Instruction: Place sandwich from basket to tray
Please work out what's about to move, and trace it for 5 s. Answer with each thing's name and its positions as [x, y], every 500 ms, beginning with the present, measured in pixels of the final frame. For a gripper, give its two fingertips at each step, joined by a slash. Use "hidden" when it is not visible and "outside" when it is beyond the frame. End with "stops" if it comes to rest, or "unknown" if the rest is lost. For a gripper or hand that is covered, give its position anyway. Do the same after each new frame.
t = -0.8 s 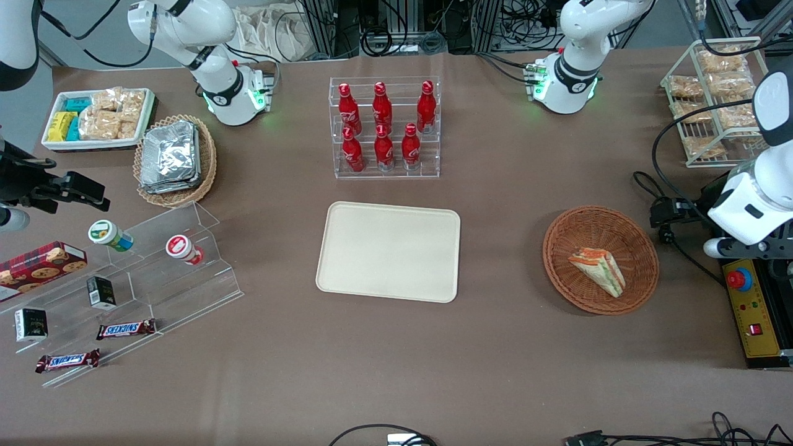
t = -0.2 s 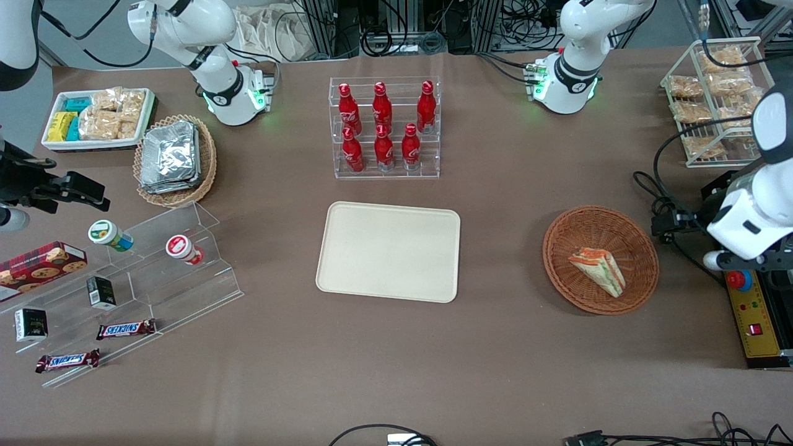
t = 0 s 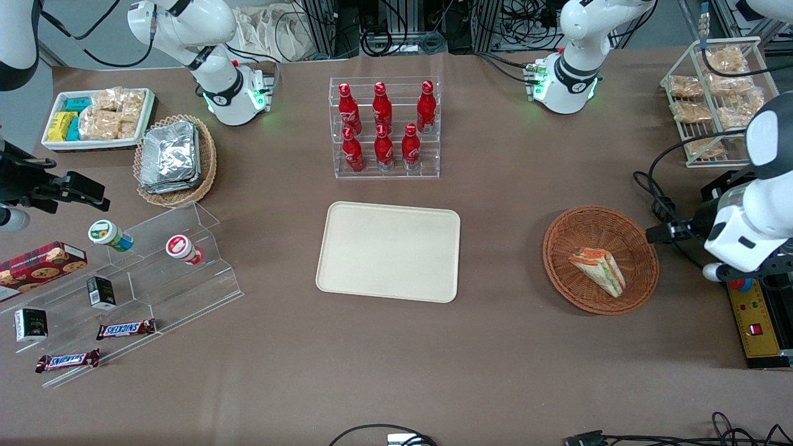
triangular sandwich: [598, 270] [598, 270] [598, 270] [598, 270] [602, 271] [611, 271] [601, 268] [507, 266] [454, 268] [443, 268] [441, 267]
gripper: [650, 238]/[693, 231] [623, 253]/[653, 229] [608, 269]/[630, 244] [587, 271]/[607, 248] [591, 267]/[604, 252] [607, 266]/[614, 258] [613, 261]/[620, 257] [497, 240]/[503, 239] [449, 259]/[455, 259] [442, 257]/[453, 257] [437, 254]/[448, 253]

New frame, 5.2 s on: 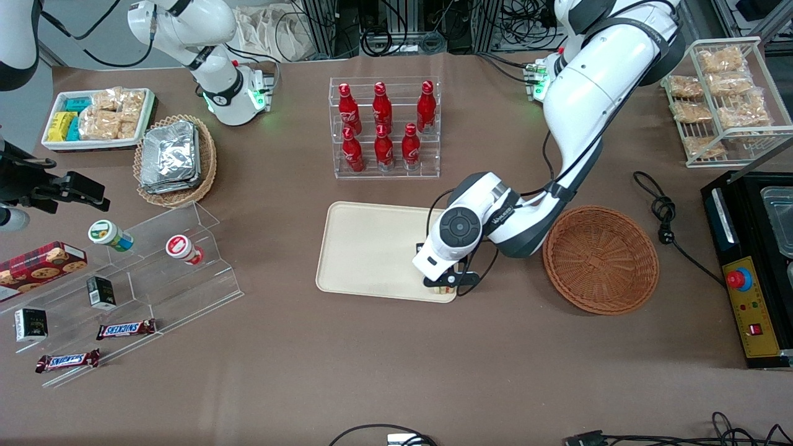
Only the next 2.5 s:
gripper: [435, 253]/[449, 253] [427, 257]/[462, 254] [470, 241]/[507, 236] [551, 220]/[592, 213] [640, 230]/[684, 216] [642, 222]/[686, 211]

